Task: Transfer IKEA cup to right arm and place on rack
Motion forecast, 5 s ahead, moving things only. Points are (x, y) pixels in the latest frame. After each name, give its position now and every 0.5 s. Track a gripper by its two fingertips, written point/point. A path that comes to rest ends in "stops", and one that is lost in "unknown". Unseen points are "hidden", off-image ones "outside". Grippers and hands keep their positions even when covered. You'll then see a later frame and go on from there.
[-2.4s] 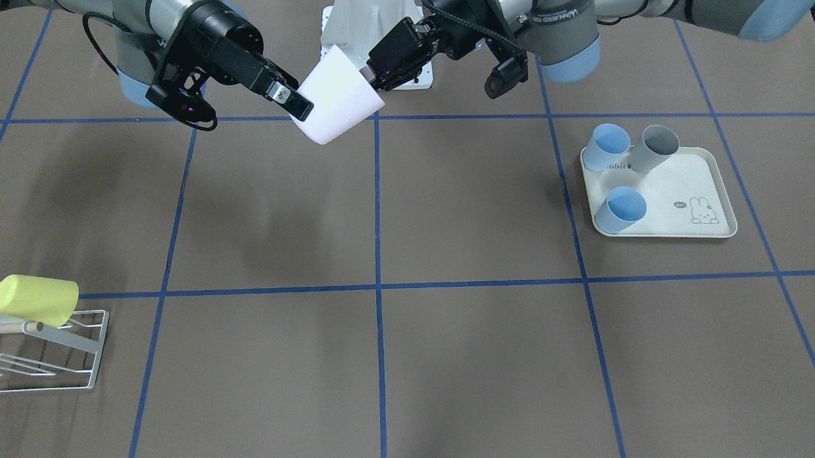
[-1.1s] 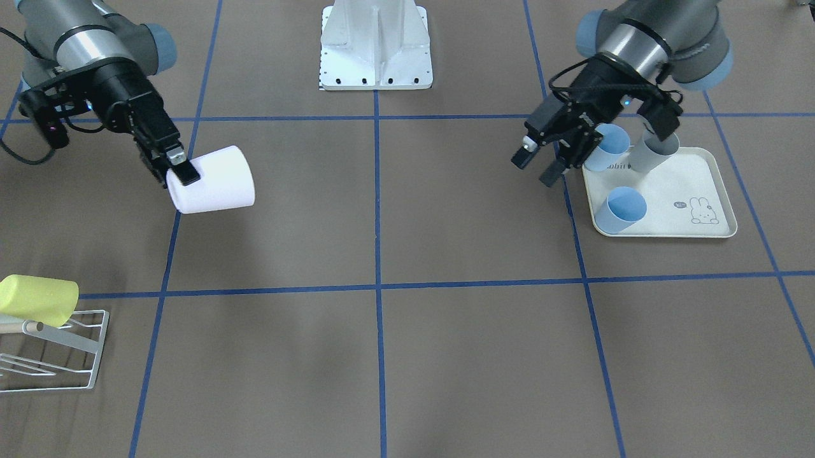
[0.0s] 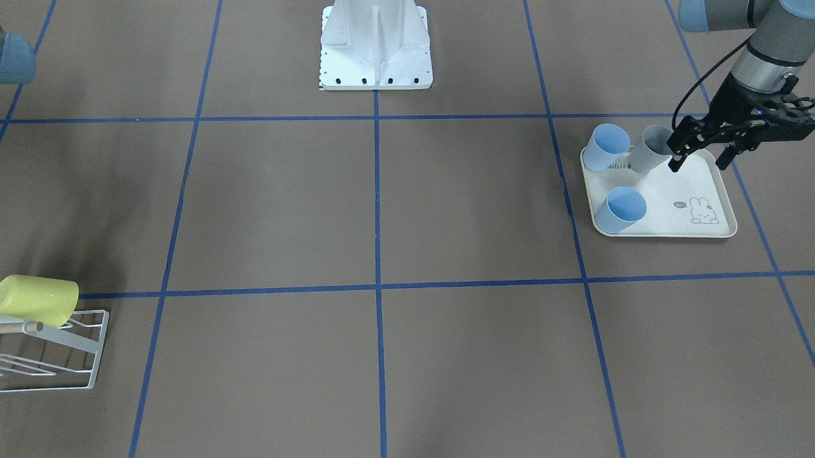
grey cup: (653, 148) (653, 148) (651, 147) (646, 144) (641, 141) (645, 140) (645, 139) (644, 139) (645, 141) (645, 145) (630, 149)
robot's left gripper: (717, 170)/(672, 171) (706, 144)/(666, 147) (691, 144)/(656, 146) (664, 143)/(661, 143) (658, 136)/(658, 136) (665, 136)/(664, 136) (665, 135)/(664, 135) (665, 134)/(664, 134) (664, 134)/(663, 134) (666, 139)/(665, 139) (663, 146)/(662, 146)

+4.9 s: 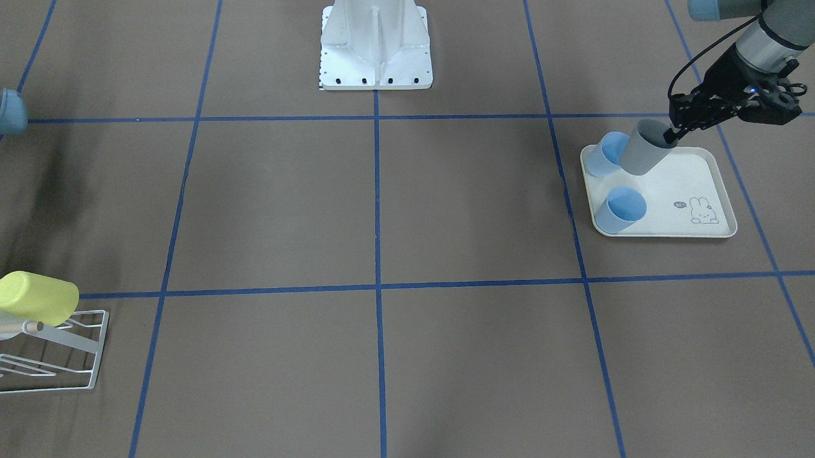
grey cup: (646, 148) (591, 151) (537, 155) (483, 159) (434, 140) (386, 120) (365, 99) (355, 78) (344, 68) (337, 70) (330, 72)
robot's left gripper: (670, 144)/(669, 144) (628, 151)/(628, 151) (558, 152)/(557, 152) (504, 151)/(503, 151) (426, 141)/(426, 141) (397, 110)/(396, 110) (384, 90)/(384, 89) (378, 77)/(378, 76) (369, 67)/(368, 67) (366, 62)/(366, 61) (360, 63)/(360, 62)
robot's right gripper: outside outside (23, 210)/(11, 236) (145, 132)/(163, 169) (247, 81)/(273, 114) (304, 55)/(331, 82) (314, 50)/(341, 77) (312, 56)/(339, 82) (309, 59)/(338, 85) (309, 63)/(336, 88) (314, 70)/(336, 89)

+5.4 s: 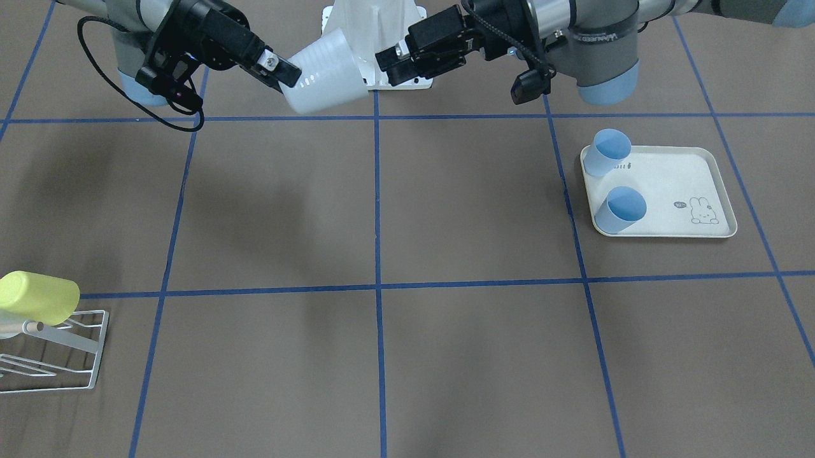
grey cup: (325, 74) (272, 137) (220, 200) (138, 260) (71, 295) hidden hidden hidden hidden hidden hidden
light blue cup: (620, 210) (620, 210) (620, 210) (620, 210) (618, 209) (613, 205) (608, 202) (604, 198) (602, 194) (580, 186) (548, 178)
robot's left gripper: (386, 78)/(378, 65) (513, 154)/(496, 137) (612, 200)/(581, 190) (677, 212)/(637, 208) (679, 208)/(642, 208) (661, 205)/(628, 206) (633, 204)/(630, 204) (623, 194)/(622, 194) (623, 191)/(622, 191) (621, 184)/(620, 183) (604, 176)/(603, 176)
robot's right gripper: (298, 80)/(320, 101) (262, 135)/(266, 164) (194, 212)/(177, 236) (114, 262)/(83, 279) (34, 303)/outside outside outside outside outside outside outside

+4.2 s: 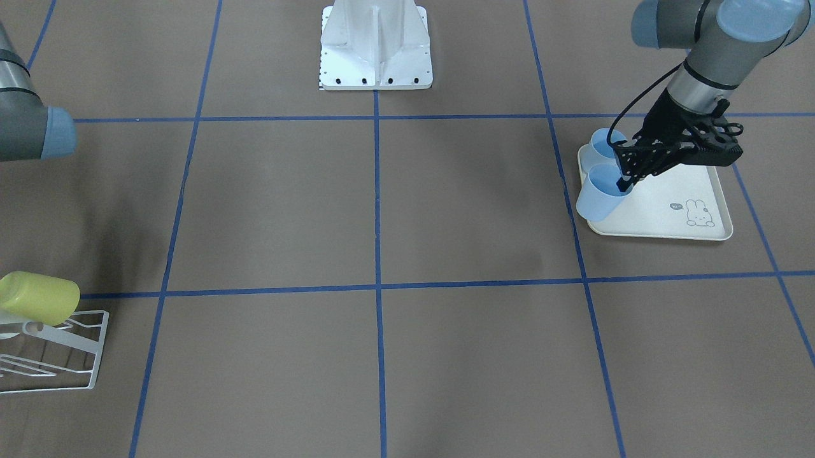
light blue cup: (601, 192) (570, 184) (538, 175) (507, 167) (431, 149) (370, 132) (352, 116) (339, 98) (334, 89) (316, 60) (314, 51)
robot's left gripper: (623, 188)/(622, 188) (618, 182)/(617, 182) (590, 174)/(589, 174) (535, 162)/(534, 161) (452, 140)/(450, 140) (390, 130)/(389, 130) (369, 113)/(368, 113) (362, 97)/(361, 96) (351, 85)/(350, 84) (339, 64)/(338, 63) (337, 51)/(336, 51)
robot's right gripper: outside outside outside outside (20, 266)/outside (88, 119)/(110, 160) (208, 61)/(238, 99) (255, 61)/(290, 89) (275, 60)/(309, 87) stops

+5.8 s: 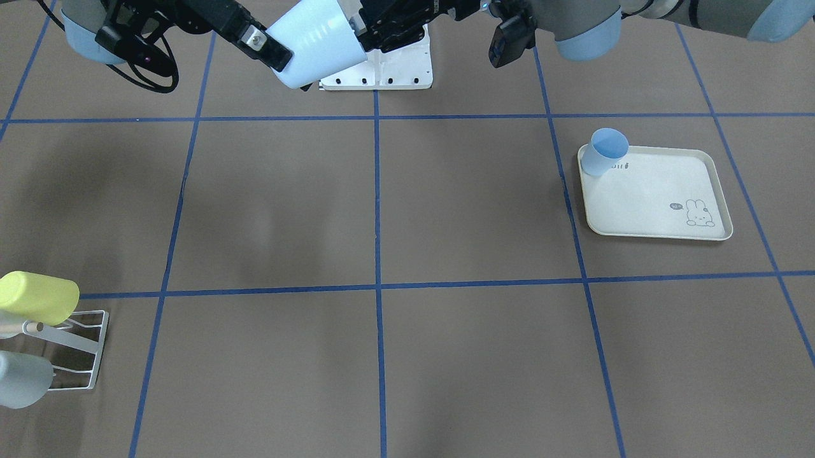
light blue cup: (315, 41) (294, 64) (226, 130) (137, 200) (44, 270) hidden hidden hidden hidden hidden hidden
light blue cup: (604, 151) (604, 151) (604, 151) (604, 151) (604, 151) (604, 151) (604, 151) (603, 150) (600, 147) (598, 144) (581, 145)
white tray with rabbit print: (655, 192) (655, 192) (655, 192) (655, 192) (655, 192) (655, 192) (655, 192) (652, 192) (645, 191) (638, 190) (637, 190)
robot's left gripper: (338, 50)/(336, 47) (421, 77)/(410, 50) (572, 150)/(552, 137) (659, 166)/(624, 162) (668, 152)/(632, 155) (652, 141)/(618, 145) (638, 140)/(608, 143) (609, 143)/(608, 143) stops
robot's right gripper: (287, 65)/(309, 84) (267, 80)/(286, 103) (193, 146)/(198, 171) (80, 239)/(69, 258) outside outside outside outside outside outside outside

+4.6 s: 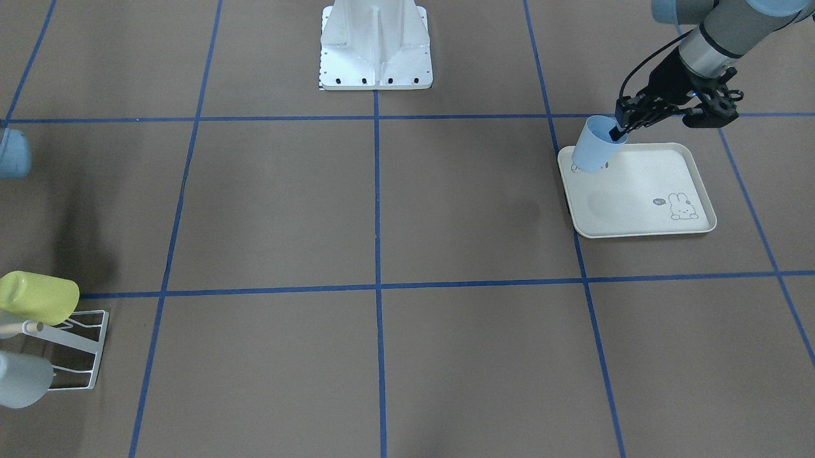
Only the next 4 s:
light blue cup: (597, 144) (578, 145) (560, 147) (541, 149) (466, 164) (399, 165) (345, 160) (346, 136) (346, 112)
robot's left gripper: (614, 139)/(613, 139) (612, 139)/(612, 139) (611, 141)/(610, 141) (563, 140)/(562, 140) (492, 149)/(491, 149) (395, 159)/(394, 159) (359, 151)/(359, 151) (366, 129)/(366, 128) (359, 101)/(359, 101)
robot's right gripper: outside outside outside outside outside (99, 205)/(104, 234) (221, 114)/(239, 150) (272, 74)/(290, 112) (282, 66)/(306, 100)

